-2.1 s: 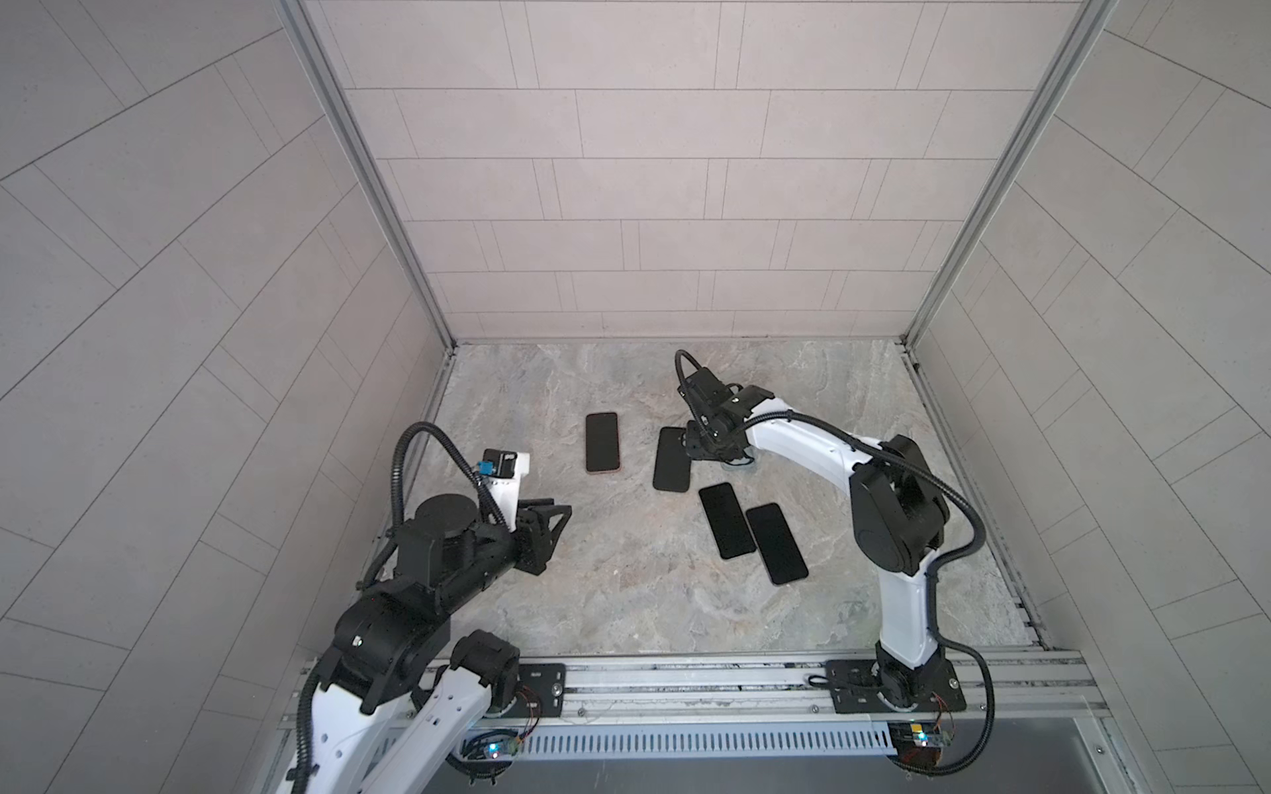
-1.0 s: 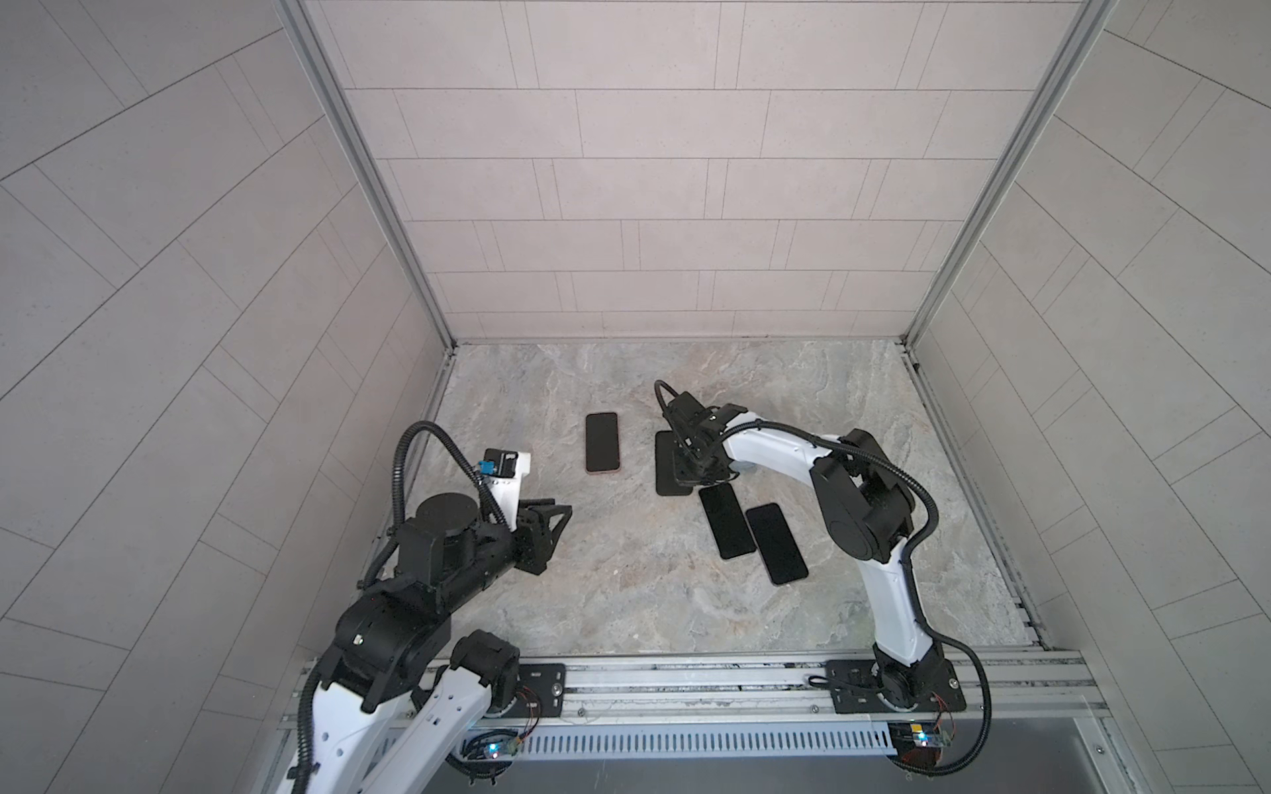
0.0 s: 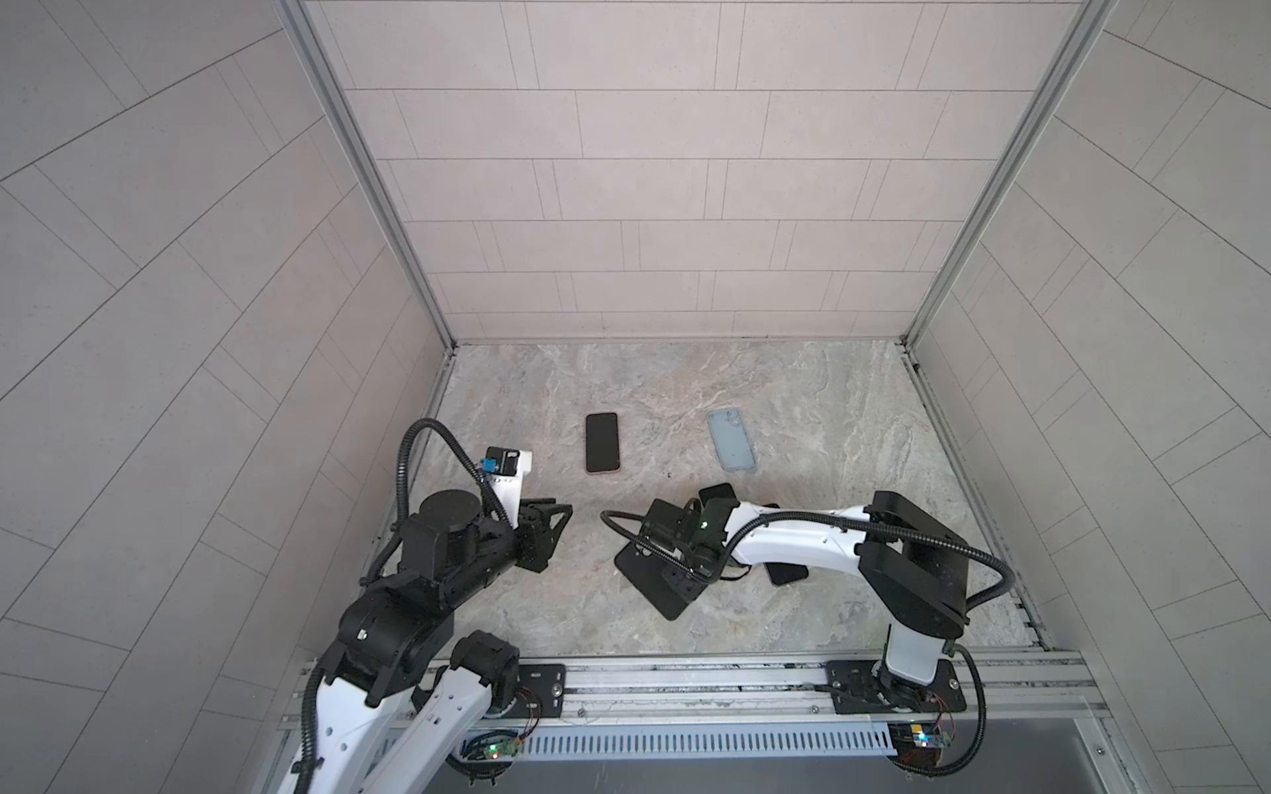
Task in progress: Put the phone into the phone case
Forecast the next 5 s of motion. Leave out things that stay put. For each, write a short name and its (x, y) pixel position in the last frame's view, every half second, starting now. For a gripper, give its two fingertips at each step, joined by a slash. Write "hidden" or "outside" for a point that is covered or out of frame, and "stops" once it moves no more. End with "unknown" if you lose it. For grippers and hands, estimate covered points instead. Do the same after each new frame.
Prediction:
black smartphone: (727, 520) (727, 520) (727, 520) (727, 520) (725, 519) (723, 516) (721, 515) (729, 517) (701, 528) (684, 528) (680, 526)
left gripper: (572, 506)/(556, 500) (572, 506)/(556, 500) (572, 506)/(556, 500) (572, 506)/(556, 500) (572, 506)/(556, 500) (574, 505)/(556, 499) (574, 504)/(556, 498) (603, 491)/(591, 490) (641, 490)/(632, 487) (656, 495)/(647, 494) (656, 501)/(648, 496)
right gripper: (669, 588)/(685, 574) (695, 580)/(729, 575) (722, 573)/(772, 577) (716, 565)/(763, 559) (707, 562)/(752, 550) (703, 554)/(748, 545) (701, 544)/(744, 538) (718, 545)/(752, 536) (697, 565)/(723, 555) (682, 565)/(702, 558) (678, 562)/(697, 556)

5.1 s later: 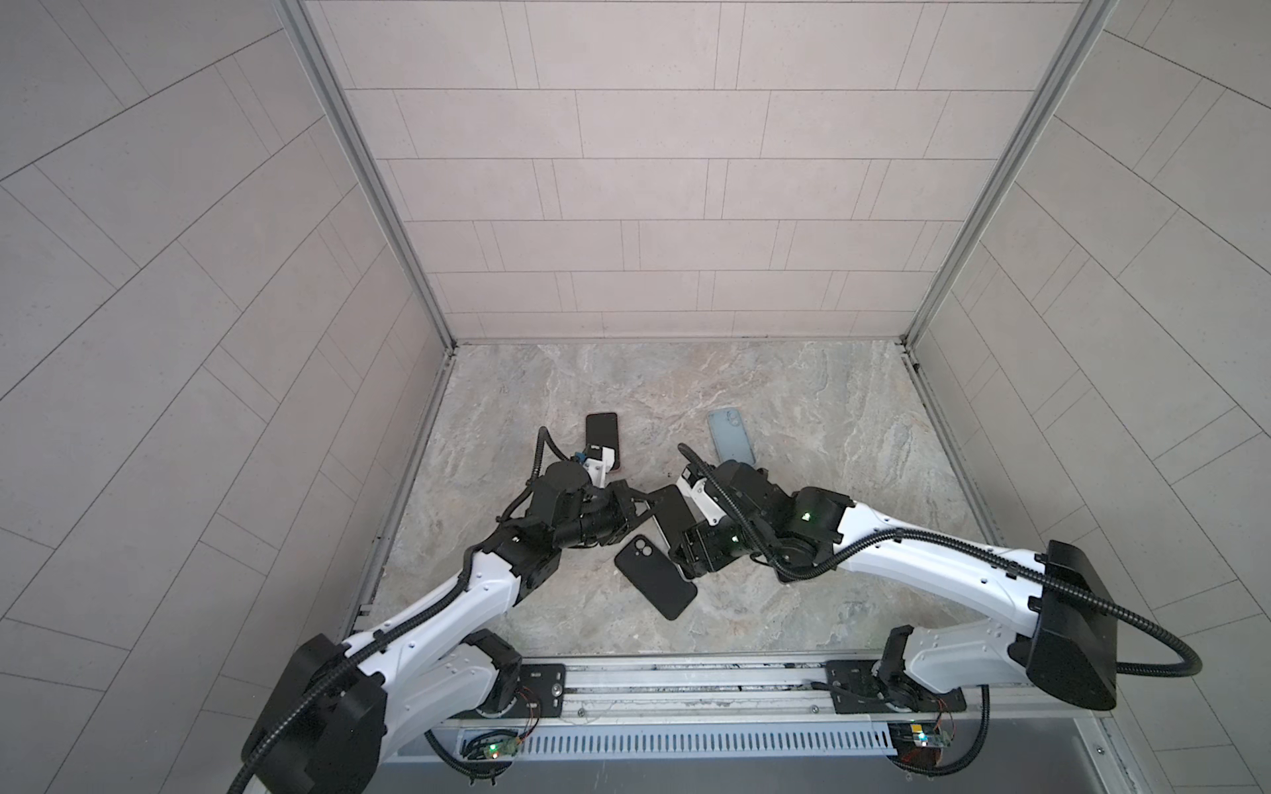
black smartphone: (679, 526) (657, 498) (663, 476) (666, 464) (667, 461) (667, 462) (684, 464) (726, 469) (748, 475) stops
left gripper: (655, 502)/(647, 496) (630, 480)/(624, 474) (636, 458)/(630, 452) (638, 446)/(632, 442) (635, 443)/(630, 439) (635, 445)/(630, 440) (634, 466)/(627, 458) (629, 515)/(621, 503) (626, 550)/(620, 537) (629, 562)/(630, 546) (631, 559)/(639, 545)
right gripper: (677, 562)/(697, 556) (723, 498)/(753, 538) (708, 506)/(727, 528) (696, 500)/(708, 515) (688, 488)/(698, 502) (684, 481)/(695, 496) (698, 480)/(708, 496) (739, 489)/(747, 505) (763, 496)/(769, 510) stops

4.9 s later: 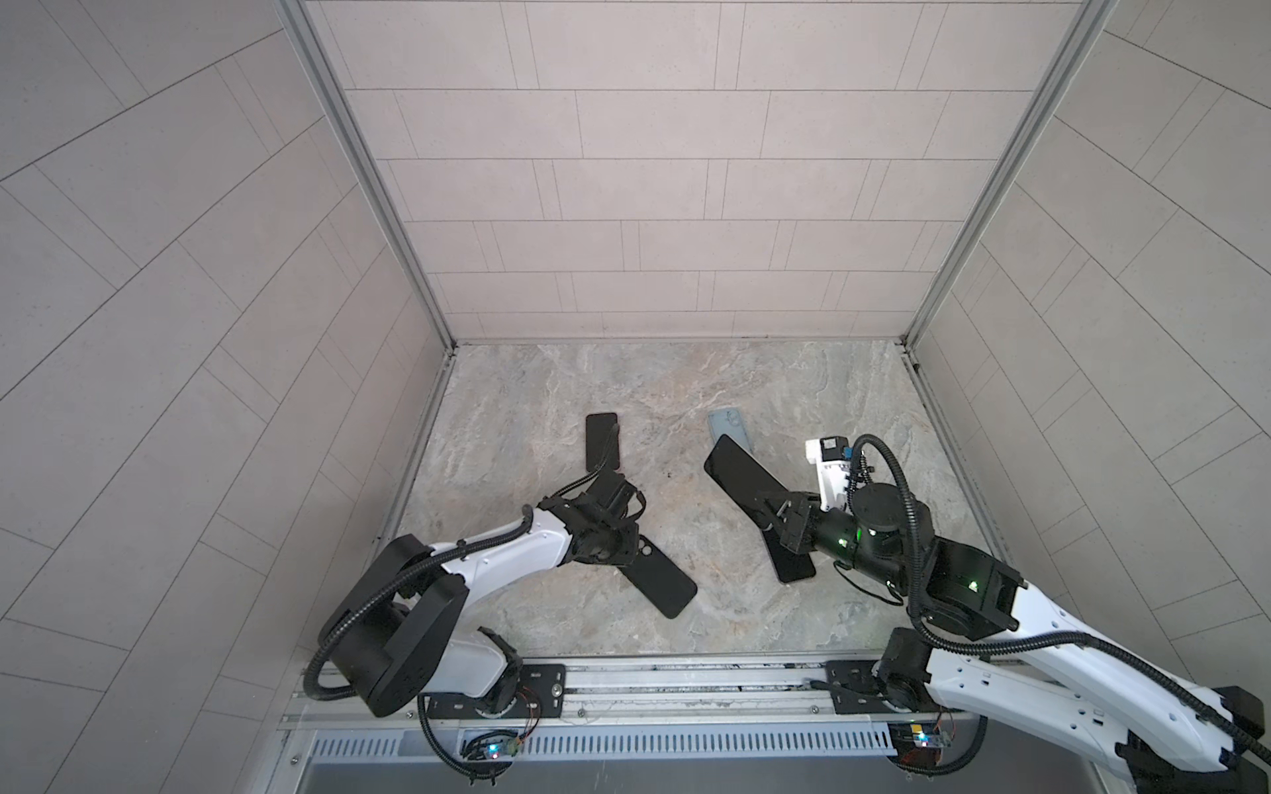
black phone case: (655, 576) (651, 571) (649, 570) (663, 558) stops
black smartphone: (749, 482) (752, 485) (755, 488) (739, 495) (705, 518) (689, 538) (688, 547) (684, 550) stops
right gripper: (763, 502)/(769, 516) (766, 504)/(772, 518) (763, 502)/(770, 517) (747, 506)/(757, 520) (717, 521)/(727, 532) (703, 533)/(712, 543) (701, 540)/(709, 549) stops

